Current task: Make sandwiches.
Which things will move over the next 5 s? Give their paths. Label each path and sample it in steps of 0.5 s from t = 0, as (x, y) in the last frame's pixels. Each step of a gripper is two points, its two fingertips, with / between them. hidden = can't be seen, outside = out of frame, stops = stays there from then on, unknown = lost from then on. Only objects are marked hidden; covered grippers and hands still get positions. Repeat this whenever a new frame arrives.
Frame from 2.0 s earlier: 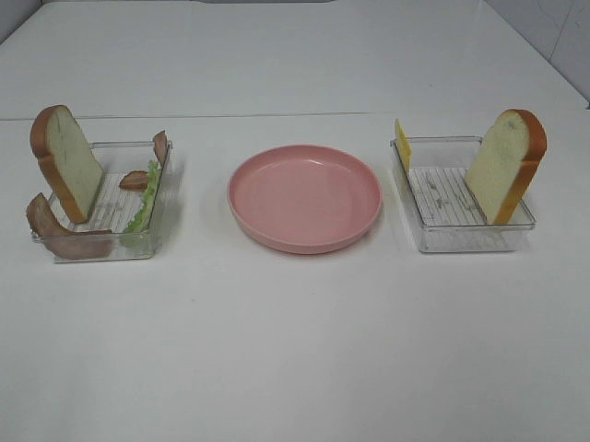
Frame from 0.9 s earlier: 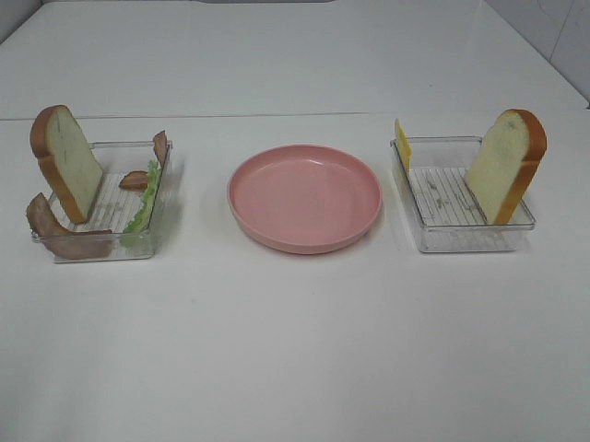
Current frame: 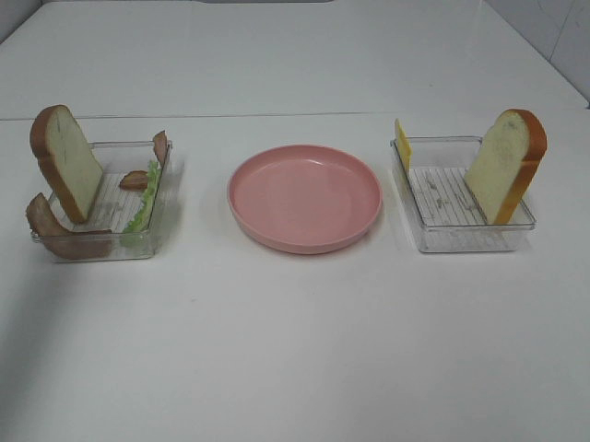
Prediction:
slice of white bread: (67, 164) (67, 164) (67, 164) (67, 164) (76, 150) (114, 96) (151, 42) (266, 27) (328, 117) (329, 170) (324, 182)
black robot gripper: outside (0, 127)/(49, 118) (15, 133)/(54, 126) (38, 143)/(62, 138) (55, 150)/(68, 146) outside outside outside (313, 105)/(325, 100) (315, 156)/(327, 151) (302, 169)/(329, 161)

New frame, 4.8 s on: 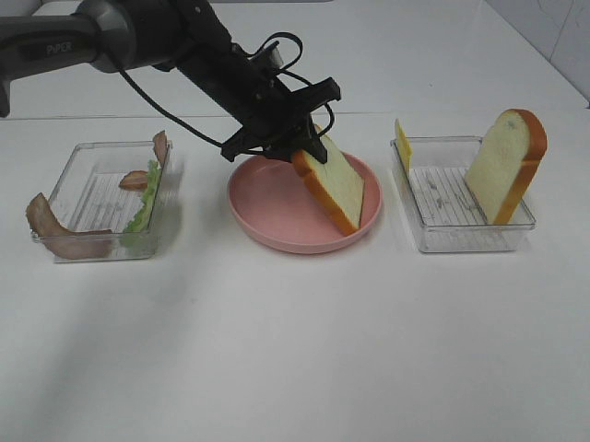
slice of white bread: (329, 180) (317, 185) (307, 192) (302, 196) stops
green lettuce leaf: (143, 206) (143, 206) (143, 206) (143, 206) (143, 206) (143, 206) (143, 206) (143, 206) (143, 206) (142, 200) (143, 171)
black robot gripper: (314, 167)/(326, 162) (284, 174)/(333, 160) (259, 170)/(328, 153) (237, 140)/(309, 129) (209, 69)/(288, 63) (136, 92)/(220, 90) (117, 146)/(201, 149) (120, 185)/(201, 190) (135, 203)/(186, 208) (148, 194)/(160, 198) (145, 163)/(154, 166)

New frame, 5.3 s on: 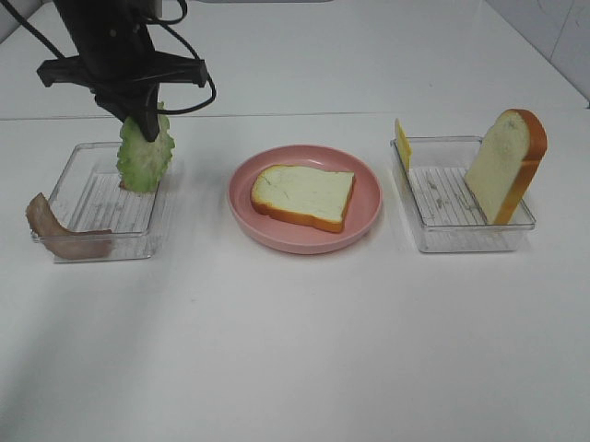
green lettuce leaf: (145, 149) (210, 105) (275, 81) (326, 118) (338, 159) (329, 171) (320, 182) (312, 188) stops
black robot gripper: (144, 139)/(152, 142) (208, 96)/(216, 96) (272, 73)/(280, 70) (323, 111)/(331, 107) (332, 153)/(344, 148) (313, 165)/(337, 157) (294, 178)/(330, 167) (273, 190)/(337, 165) (247, 163)/(317, 144) (204, 107)/(280, 101) (145, 103)/(224, 101)

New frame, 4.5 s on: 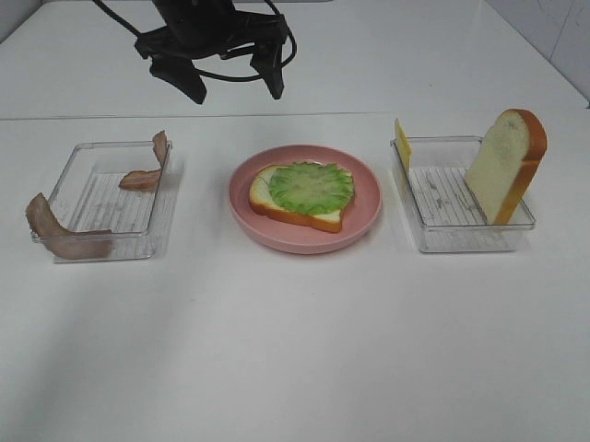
bacon strip: (149, 168) (149, 168) (149, 168) (149, 168) (149, 168) (149, 168) (149, 168) (147, 168) (150, 158) (168, 119) (231, 91)
black robot gripper: (201, 103)/(277, 99) (141, 103)/(220, 101) (101, 117)/(181, 116) (93, 154)/(171, 145) (114, 162)/(185, 151) (130, 162)/(184, 152) (146, 161)/(171, 156) (155, 159)/(162, 157) (155, 143)/(163, 141) (165, 98)/(173, 96) (224, 71)/(232, 68)

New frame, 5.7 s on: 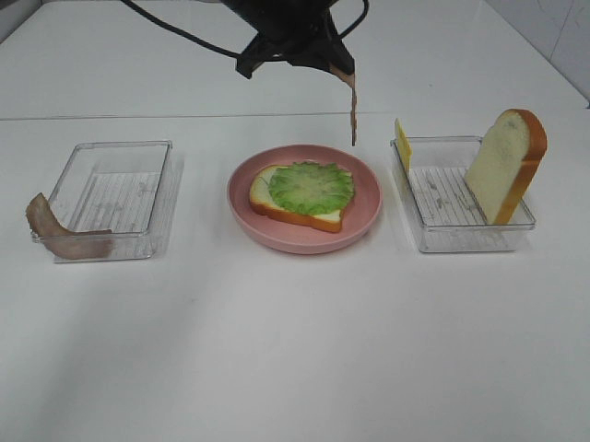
bacon strip: (350, 99) (350, 137) (336, 165) (317, 174) (303, 181) (294, 186) stops
black robot gripper: (347, 75)/(354, 72) (343, 114)/(350, 110) (324, 143)/(331, 139) (295, 156)/(302, 152) (271, 166)/(294, 163) (247, 172)/(296, 165) (226, 144)/(290, 136) (200, 84)/(275, 78) (163, 26)/(246, 23) (91, 45)/(181, 45) (25, 68)/(114, 72)

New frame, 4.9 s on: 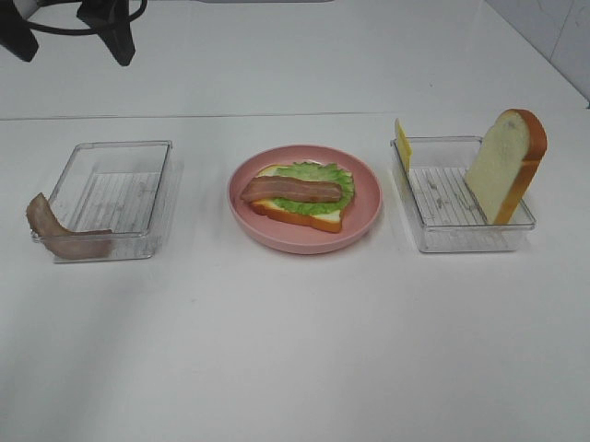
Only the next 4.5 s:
black robot gripper: (29, 61)/(125, 64) (2, 116)/(37, 120) (0, 155)/(19, 148) (0, 198)/(62, 185) (1, 214)/(70, 199) (4, 227)/(74, 212) (16, 225)/(63, 214) (29, 223)/(53, 217) (37, 219)/(45, 216) (35, 211)/(43, 209)

